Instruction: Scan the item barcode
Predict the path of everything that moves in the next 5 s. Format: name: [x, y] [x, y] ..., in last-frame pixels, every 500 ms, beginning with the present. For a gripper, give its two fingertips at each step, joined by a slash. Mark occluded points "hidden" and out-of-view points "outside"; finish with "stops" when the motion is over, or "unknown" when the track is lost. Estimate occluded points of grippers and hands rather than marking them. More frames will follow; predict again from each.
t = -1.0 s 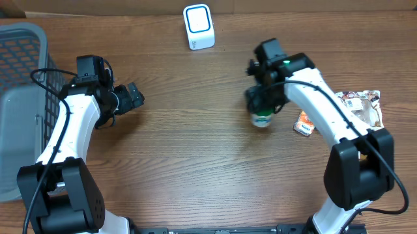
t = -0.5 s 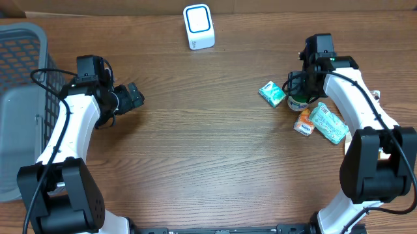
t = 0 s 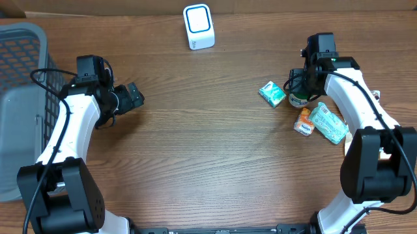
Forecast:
robot's left gripper: [114, 114]/[140, 99] [114, 114]/[140, 99] [114, 114]/[140, 99] [114, 114]/[140, 99] [114, 114]/[140, 99] [113, 114]/[139, 99] [113, 114]/[139, 99] [113, 114]/[139, 99] [113, 114]/[139, 99] [113, 114]/[139, 99] [107, 107]/[135, 93]
robot's right gripper: [293, 86]/[313, 87] [291, 85]/[315, 87] [288, 87]/[320, 89] [295, 72]/[337, 69] [296, 77]/[339, 74] [290, 89]/[329, 82] [284, 131]/[317, 121] [278, 138]/[310, 129] stops

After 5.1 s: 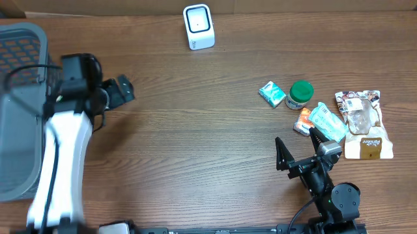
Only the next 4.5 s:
robot's left gripper: [96, 101]/[126, 87] [60, 104]/[101, 92] [89, 108]/[130, 111] [110, 133]/[146, 140] stops

